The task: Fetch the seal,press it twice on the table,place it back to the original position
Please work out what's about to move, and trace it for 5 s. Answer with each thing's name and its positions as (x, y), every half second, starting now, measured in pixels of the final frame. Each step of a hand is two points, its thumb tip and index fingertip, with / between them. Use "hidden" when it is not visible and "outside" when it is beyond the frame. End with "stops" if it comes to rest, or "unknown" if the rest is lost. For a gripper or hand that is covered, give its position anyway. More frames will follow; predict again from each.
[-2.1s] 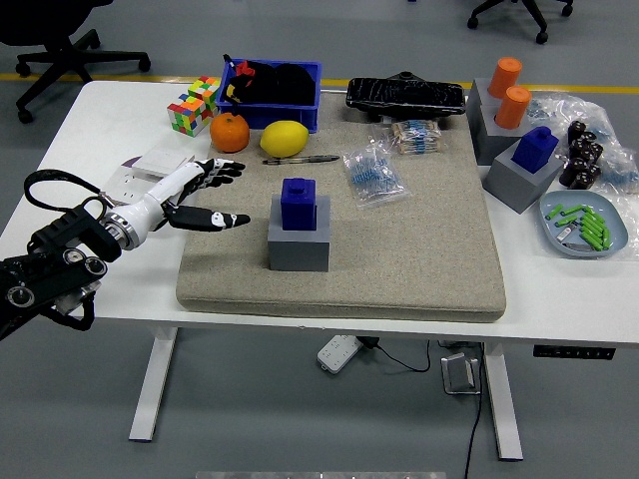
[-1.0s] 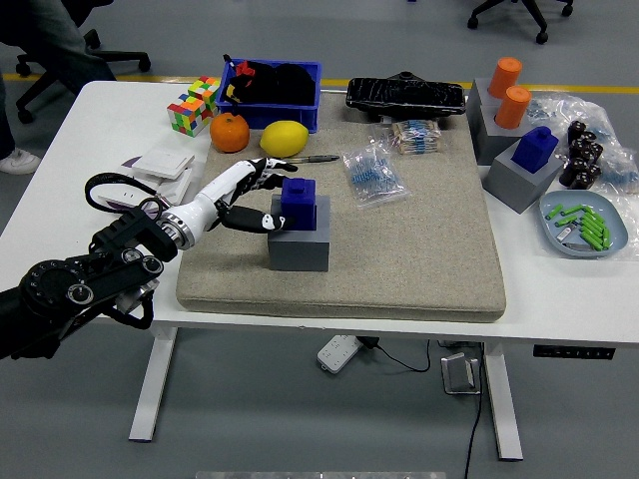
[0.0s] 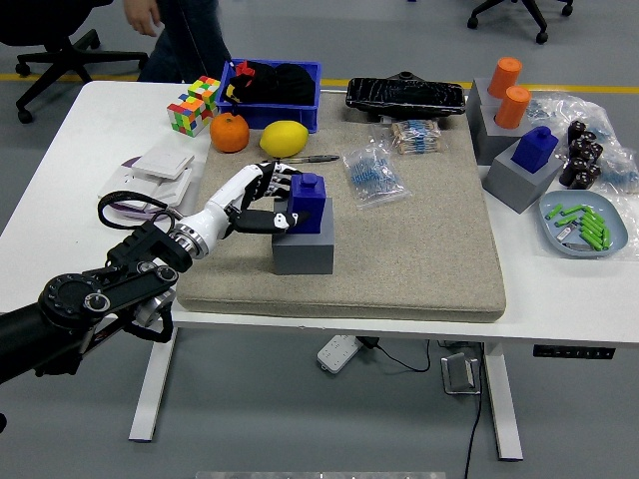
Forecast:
dark blue square seal: (307, 204) (284, 175) (231, 181) (221, 221) (219, 225) (219, 221) (239, 160) (292, 185) (304, 191) (310, 203) (304, 202)
black and white robot hand: (308, 216)/(303, 175) (286, 189)/(277, 145) (235, 194)/(221, 154) (226, 231)/(212, 196) (225, 237)/(206, 202) (226, 231)/(208, 197) (244, 176)/(227, 131) (294, 201)/(285, 155) (305, 207)/(300, 162) (313, 218)/(306, 174) (306, 217)/(301, 174)

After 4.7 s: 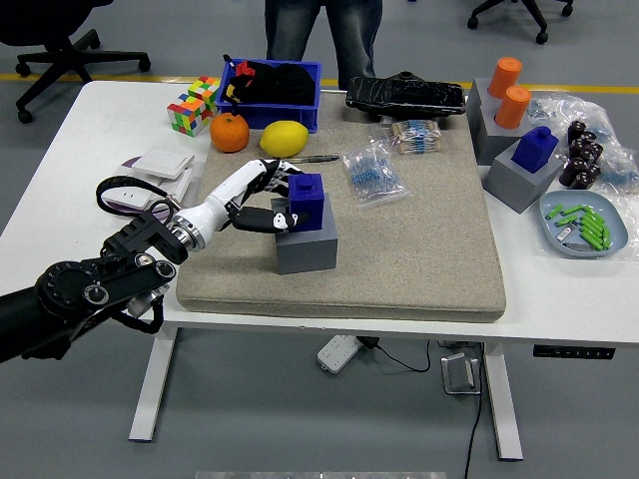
black and white robot hand: (309, 217)/(303, 174) (304, 217)/(299, 175) (302, 219)/(298, 177) (302, 222)/(300, 180) (302, 224)/(301, 174) (300, 216)/(293, 156) (270, 195)/(252, 142) (191, 187)/(163, 141) (126, 181)/(86, 137) (106, 172)/(64, 131) (107, 172)/(69, 136)

